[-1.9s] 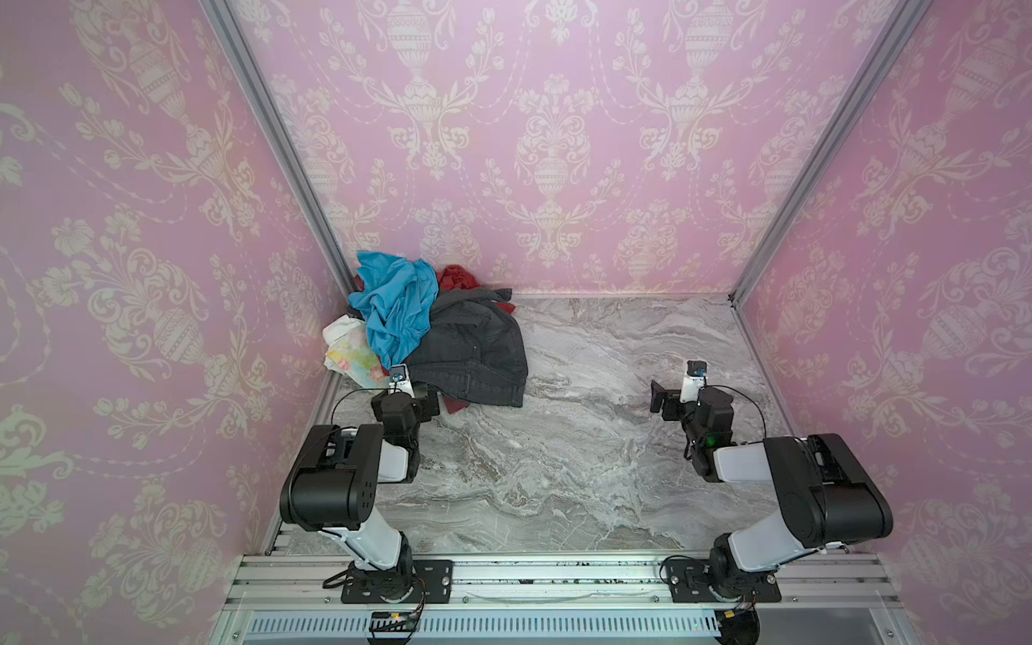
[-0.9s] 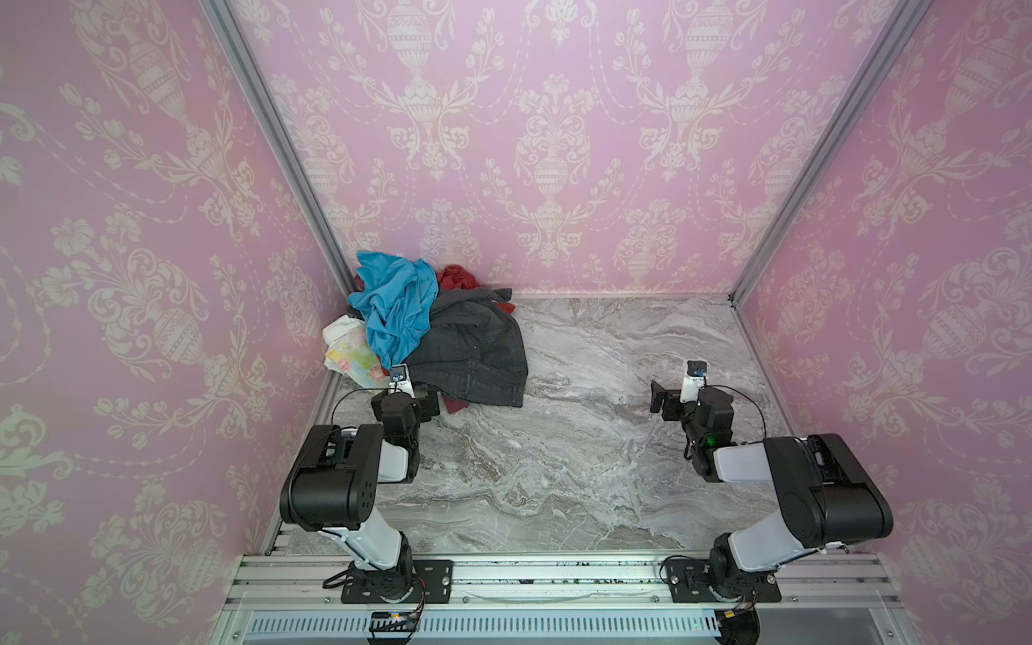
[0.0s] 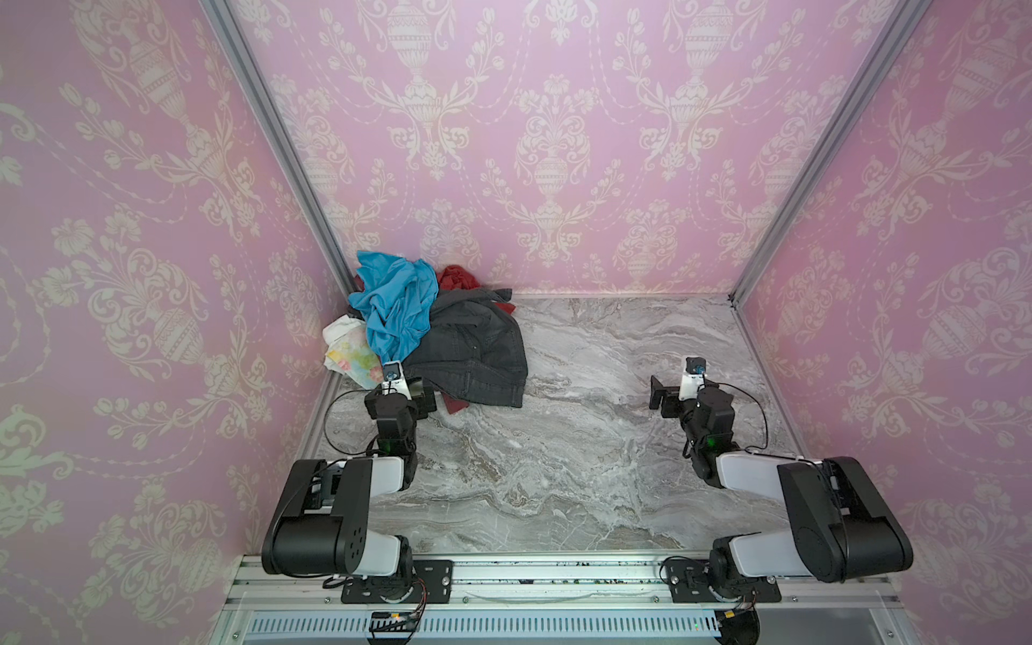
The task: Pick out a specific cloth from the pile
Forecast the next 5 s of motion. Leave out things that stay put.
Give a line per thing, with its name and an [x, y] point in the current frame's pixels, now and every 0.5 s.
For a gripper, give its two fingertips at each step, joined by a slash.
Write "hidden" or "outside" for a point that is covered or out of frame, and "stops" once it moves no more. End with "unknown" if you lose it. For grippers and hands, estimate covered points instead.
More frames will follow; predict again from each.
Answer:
robot's left gripper: [383, 386]/[424, 380] [373, 372]/[416, 359] [364, 398]/[401, 377] [361, 409]/[381, 388] [374, 402]/[385, 388] [380, 387]/[384, 379] [381, 378]/[384, 371] [382, 377]/[385, 372] [384, 372]/[387, 366] [393, 371]/[393, 371] [385, 353]/[385, 353]
robot's right gripper: [652, 378]/[692, 377] [652, 353]/[695, 354] [600, 361]/[639, 352] [563, 383]/[596, 366] [534, 400]/[562, 372] stops

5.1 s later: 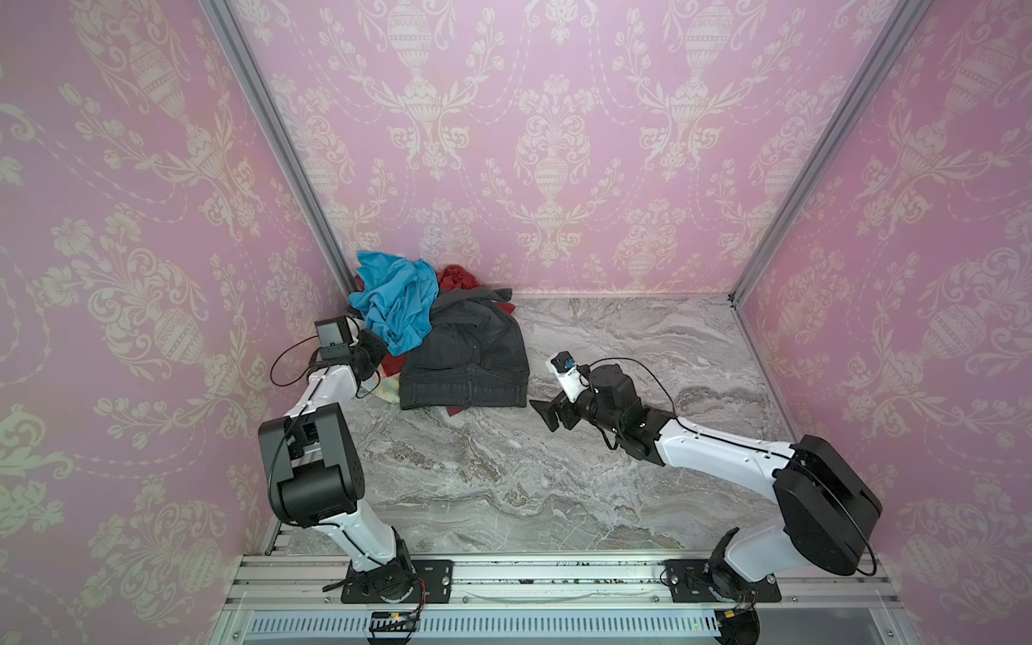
red cloth: [439, 313] [429, 314] [416, 312] [410, 305] [423, 321] stops
blue cloth: [395, 298] [397, 289] [400, 281] [400, 274] [409, 300] [413, 314] stops
robot's left gripper: [382, 346]/[382, 346] [367, 312]/[367, 312] [360, 273]/[361, 273] [351, 236]/[351, 236] [336, 162]/[336, 162] [388, 312]/[395, 304] [378, 384]/[390, 366] [376, 389]/[380, 370] [384, 383]/[383, 365] [392, 364]/[392, 364] [377, 329]/[377, 328]
robot's right gripper: [530, 402]/[559, 374] [533, 397]/[563, 370] [533, 398]/[563, 371] [526, 384]/[556, 357] [509, 368]/[539, 339] [508, 370]/[536, 342] [520, 394]/[548, 367] [523, 392]/[551, 366] stops

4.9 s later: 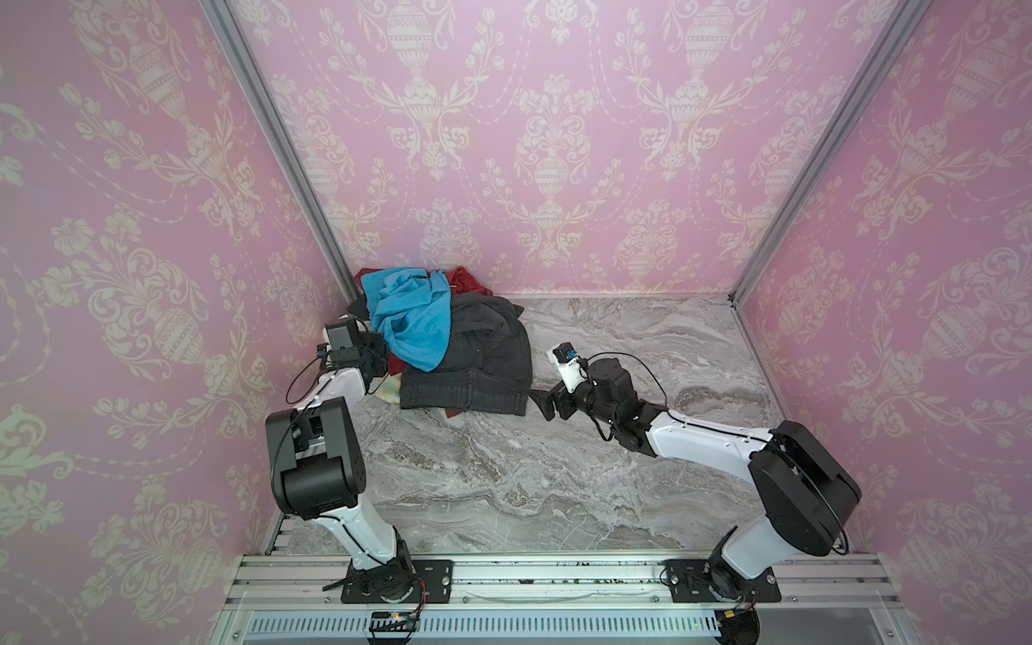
red cloth: [423, 322] [409, 309] [404, 287] [412, 275] [432, 287] [440, 287] [463, 284] [473, 278] [470, 268] stops
blue cloth: [411, 313] [411, 290] [420, 275] [439, 283] [463, 313] [479, 328] [491, 342] [498, 351] [504, 360] stops
robot's left gripper: [384, 343]/[384, 343] [342, 248]/[342, 247] [316, 156]/[316, 155] [383, 171]/[383, 170] [424, 210]/[425, 210] [401, 275]/[413, 263] [428, 286]/[447, 279] [468, 277]/[488, 281] [449, 221]/[450, 221] [427, 160]/[428, 160] [475, 188]/[475, 188]
robot's right gripper: [528, 391]/[557, 367] [532, 391]/[562, 367] [516, 364]/[545, 338] [472, 324]/[500, 294] [420, 290]/[449, 264] [447, 223]/[449, 222] [479, 196]/[480, 196] [481, 193]/[482, 193] [499, 223]/[500, 223] [473, 278]/[496, 257] [436, 302]/[463, 279]

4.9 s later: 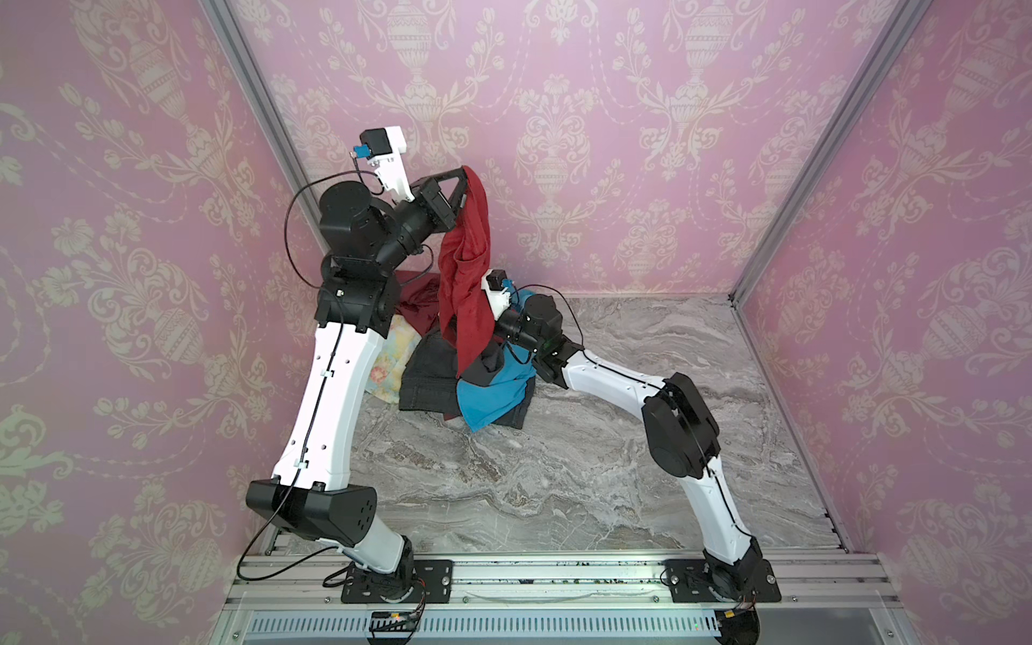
red cloth: [466, 271] [482, 261] [570, 223] [658, 286] [715, 369] [706, 406] [698, 392] [689, 349] [685, 339] stops
robot's left gripper: [466, 173]/[466, 172] [449, 232]/[450, 232] [451, 275]/[476, 265] [475, 310]/[507, 308] [478, 326]/[510, 324] [471, 339]/[504, 335] [467, 344]/[500, 337] [468, 342]/[498, 331] [467, 341]/[497, 330] [440, 344]/[478, 336] [398, 373]/[440, 366]
robot's right gripper: [444, 312]/[470, 287] [482, 230]/[484, 229] [583, 148]/[586, 148] [699, 245]/[702, 246] [734, 324]/[737, 325] [732, 389]/[734, 391] [711, 391]/[717, 397] [696, 317]/[712, 329] [693, 339]/[730, 354] [696, 334]/[738, 347] [676, 376]/[717, 382]

